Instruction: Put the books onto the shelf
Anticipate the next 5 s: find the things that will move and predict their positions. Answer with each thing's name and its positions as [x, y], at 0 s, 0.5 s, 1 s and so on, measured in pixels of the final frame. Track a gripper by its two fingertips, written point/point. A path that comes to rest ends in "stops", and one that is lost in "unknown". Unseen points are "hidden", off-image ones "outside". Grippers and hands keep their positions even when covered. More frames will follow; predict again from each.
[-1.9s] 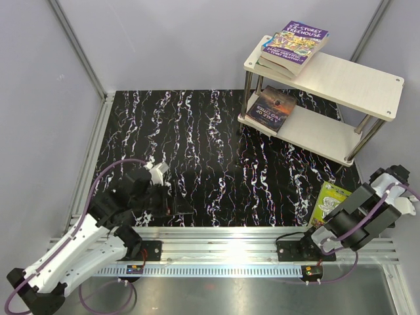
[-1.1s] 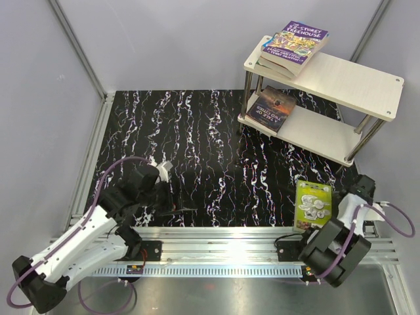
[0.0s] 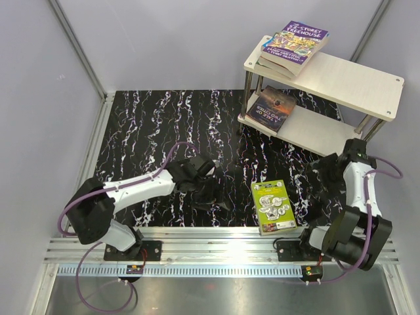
lime-green paperback book: [273, 207] [270, 207] [246, 196] [246, 196] [246, 196] [246, 196] [245, 197] [245, 193] [244, 194] [241, 186] [241, 182]
robot's left gripper: [211, 209]/[229, 208] [213, 210]/[231, 208] [213, 208]/[232, 206] [210, 191]/[229, 196] [216, 197]/[235, 202] [236, 205]/[237, 205] [230, 204]/[230, 204] [231, 195]/[231, 195] [229, 194]/[230, 194] [214, 180]/[230, 175] [217, 177]/[237, 191]
robot's right gripper: [306, 173]/[316, 194] [282, 198]/[291, 218] [246, 186]/[260, 203] [255, 195]/[269, 213] [259, 200]/[273, 219] [260, 205]/[274, 224] [261, 183]/[275, 201] [256, 196]/[269, 214] [252, 194]/[257, 204] [253, 183]/[254, 187] [251, 176]/[254, 180]

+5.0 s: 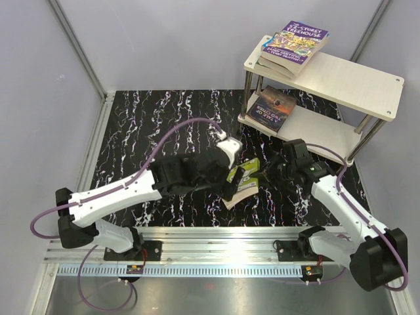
lime-green paperback book: [241, 182] [240, 180] [241, 177] [260, 150] [275, 125] [278, 112] [276, 111] [274, 111] [275, 113] stops
robot's left gripper: [215, 176]/[235, 188] [234, 185]/[251, 205] [238, 190]/[250, 205] [207, 173]/[230, 188] [169, 181]/[194, 190] [161, 184]/[185, 191] [154, 187]/[178, 194] [148, 192]/[172, 196] stops
robot's right gripper: [251, 177]/[254, 181] [249, 175]/[252, 179] [247, 174]/[250, 178] [271, 148]/[273, 153] [287, 130]/[285, 134] [290, 116]/[288, 120] [290, 115]/[289, 119] [284, 107]/[283, 119] [284, 108]/[287, 127] [283, 119]/[287, 133] [285, 123]/[286, 126]

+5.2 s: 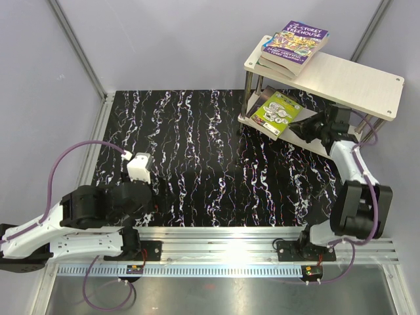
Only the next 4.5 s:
lime-green paperback book: [276, 115] [276, 115] [276, 115] [272, 110] stops
robot's left gripper: [150, 192]/[174, 196] [151, 192]/[176, 196] [151, 191]/[176, 195] [149, 191]/[174, 195] [149, 190]/[175, 194] [159, 174]/[185, 176] [130, 158]/[153, 151] [119, 167]/[141, 161] [129, 155]/[147, 153] [123, 154]/[144, 151]
robot's right gripper: [291, 125]/[291, 127] [298, 125]/[301, 135] [290, 125]/[292, 133] [286, 116]/[287, 123] [293, 117]/[297, 135] [276, 132]/[285, 149] [276, 145]/[292, 150] [282, 182]/[296, 185] [281, 184]/[296, 190] [274, 178]/[289, 185]

